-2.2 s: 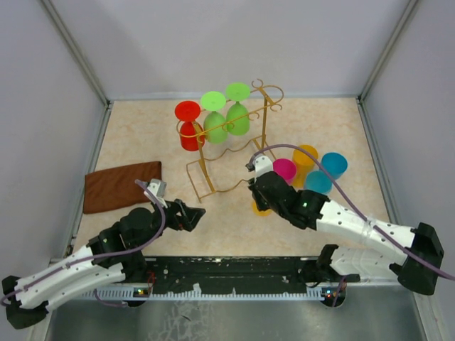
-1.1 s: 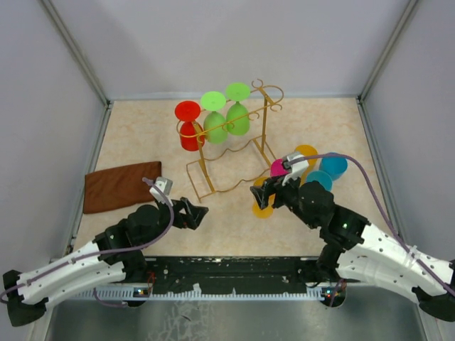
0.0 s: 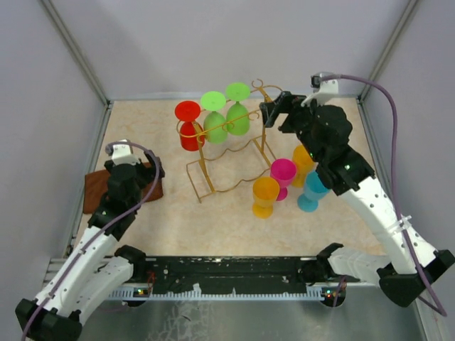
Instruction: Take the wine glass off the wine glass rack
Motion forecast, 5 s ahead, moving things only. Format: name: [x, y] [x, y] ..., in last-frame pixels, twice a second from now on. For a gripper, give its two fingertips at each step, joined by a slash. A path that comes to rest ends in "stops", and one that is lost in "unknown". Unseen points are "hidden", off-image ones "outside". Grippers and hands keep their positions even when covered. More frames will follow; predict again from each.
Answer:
green wine glass: [237, 111] [237, 111] [237, 111] [237, 111] [237, 111] [237, 111] [237, 111] [235, 109] [237, 106] [240, 104] [242, 101]
robot's left gripper: [132, 164]/[157, 158] [142, 150]/[164, 144] [146, 150]/[168, 145] [145, 150]/[168, 145] [146, 150]/[168, 146] stops
robot's right gripper: [262, 103]/[287, 104] [241, 93]/[257, 95] [244, 88]/[254, 89] [245, 84]/[253, 87] [245, 86]/[253, 88] [244, 88]/[252, 91] [243, 89]/[250, 92] [244, 90]/[247, 91] [245, 90]/[246, 90] [248, 86]/[248, 86] [248, 82]/[248, 82]

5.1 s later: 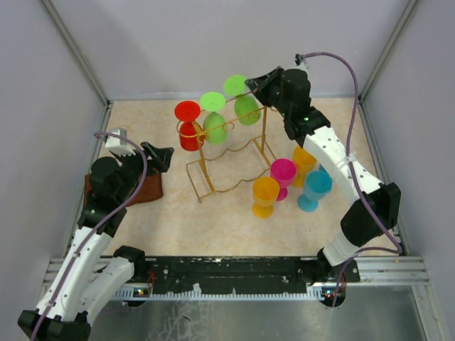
green wine glass: [242, 101] [238, 98] [246, 83] [274, 71] [308, 87] [302, 119] [275, 148] [253, 161] [232, 174] [215, 183] [214, 180]
robot's left gripper: [149, 150]/[171, 148] [149, 150]/[171, 148] [150, 151]/[171, 148] [149, 151]/[170, 149] [151, 154]/[172, 155] [167, 168]/[183, 175] [181, 178]/[191, 189] [188, 182]/[192, 192] [200, 187]/[201, 195] [210, 189]/[212, 194] [211, 192]/[212, 193]
robot's right gripper: [248, 81]/[248, 82] [244, 78]/[244, 78] [246, 69]/[246, 69] [280, 48]/[280, 49] [318, 65]/[318, 65] [313, 112]/[313, 112] [285, 137]/[285, 137] [241, 166]/[241, 165] [223, 173]/[223, 173] [216, 174]/[216, 174] [215, 173]/[215, 173]

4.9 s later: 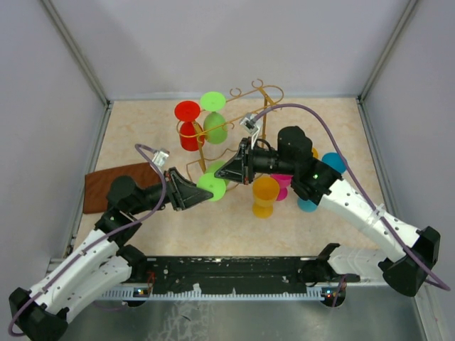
green wine glass: [214, 181] [213, 177] [212, 176] [216, 190] [216, 200] [216, 202] [217, 203] [219, 205] [221, 206] [222, 203] [222, 200]
robot's left gripper: [211, 191]/[212, 193] [212, 192]/[212, 193] [210, 195]/[210, 195] [209, 214]/[209, 214] [202, 235]/[202, 235] [201, 235]/[201, 235] [201, 238]/[201, 238] [199, 240]/[199, 240] [201, 239]/[201, 240] [204, 221]/[203, 236] [203, 215]/[204, 232]
robot's right gripper: [215, 173]/[215, 173] [215, 173]/[215, 173] [215, 175]/[215, 175] [229, 177]/[239, 160] [242, 179]/[254, 162] [232, 185]/[233, 175] [234, 188]/[232, 184] [230, 190]/[229, 189] [231, 191]/[231, 191] [231, 190]/[231, 189] [231, 187]/[231, 186]

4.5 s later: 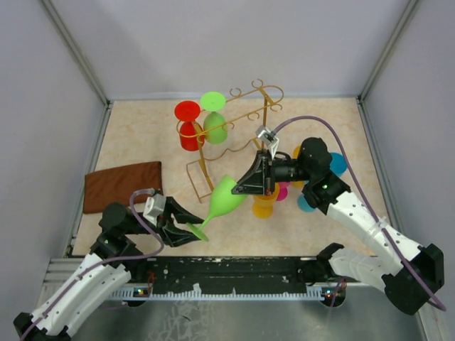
green wine glass: [222, 202] [222, 200] [222, 197] [228, 190] [239, 204] [235, 205] [236, 202] stops
robot's left gripper: [204, 221]/[203, 236] [203, 215]/[204, 232] [200, 211]/[202, 230] [193, 204]/[199, 224] [189, 197]/[198, 216] [186, 193]/[196, 210] [179, 188]/[192, 203] [177, 187]/[191, 202] [177, 187]/[191, 202] [177, 187]/[192, 202] [173, 184]/[191, 199]
robot's right gripper: [231, 190]/[231, 189] [231, 187]/[231, 186] [229, 184]/[229, 183] [230, 187]/[230, 186] [240, 202]/[240, 201] [227, 209]/[227, 209] [228, 205]/[228, 205] [228, 204]/[229, 204] [229, 204]/[230, 203] [230, 204]/[231, 202] [227, 203]/[231, 195]

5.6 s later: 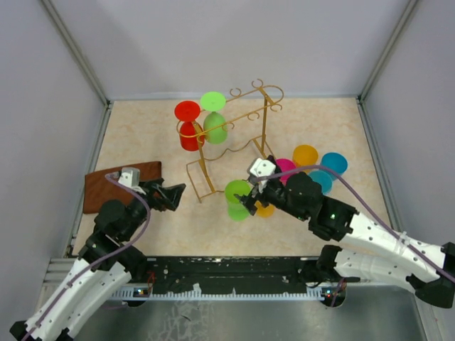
red wine glass: [190, 126] [190, 126] [190, 126] [190, 126] [190, 126] [190, 126] [190, 126] [190, 124] [188, 118] [184, 112] [184, 107]
robot's left gripper: [163, 179]/[183, 183] [157, 158]/[179, 158] [152, 133]/[176, 129] [150, 110]/[169, 108] [167, 109]/[177, 109] [169, 109]/[178, 108] [173, 111]/[179, 110] [174, 110]/[176, 110] [175, 108]/[175, 108] [174, 102]/[174, 102] [173, 97]/[173, 97]
robot's right gripper: [235, 193]/[252, 168] [265, 163]/[295, 148] [282, 148]/[315, 141] [287, 148]/[319, 142] [280, 149]/[312, 142] [272, 154]/[302, 144] stops

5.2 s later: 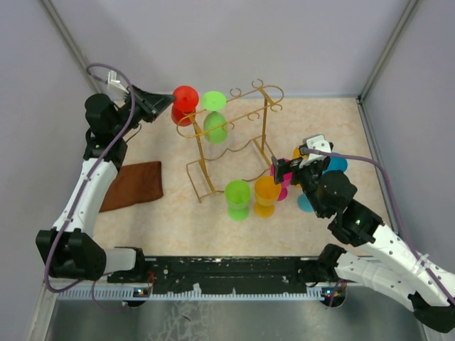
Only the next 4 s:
red wine glass: [184, 105] [162, 105] [151, 133] [162, 161] [181, 185] [198, 204] [201, 195] [201, 189] [201, 187]
robot's left gripper: [172, 96]/[172, 96] [155, 93]/[155, 93] [141, 126]/[141, 126] [161, 152]/[161, 152] [170, 174]/[170, 174] [194, 200]/[194, 200] [194, 194]/[194, 194] [193, 189]/[193, 189] [192, 189]/[192, 189]
robot's right gripper: [274, 156]/[304, 146] [275, 155]/[305, 145] [274, 155]/[304, 145] [271, 154]/[302, 144] [270, 149]/[300, 142] [250, 162]/[277, 148] [227, 193]/[237, 172] [202, 203]/[207, 188] [204, 196]/[206, 192]

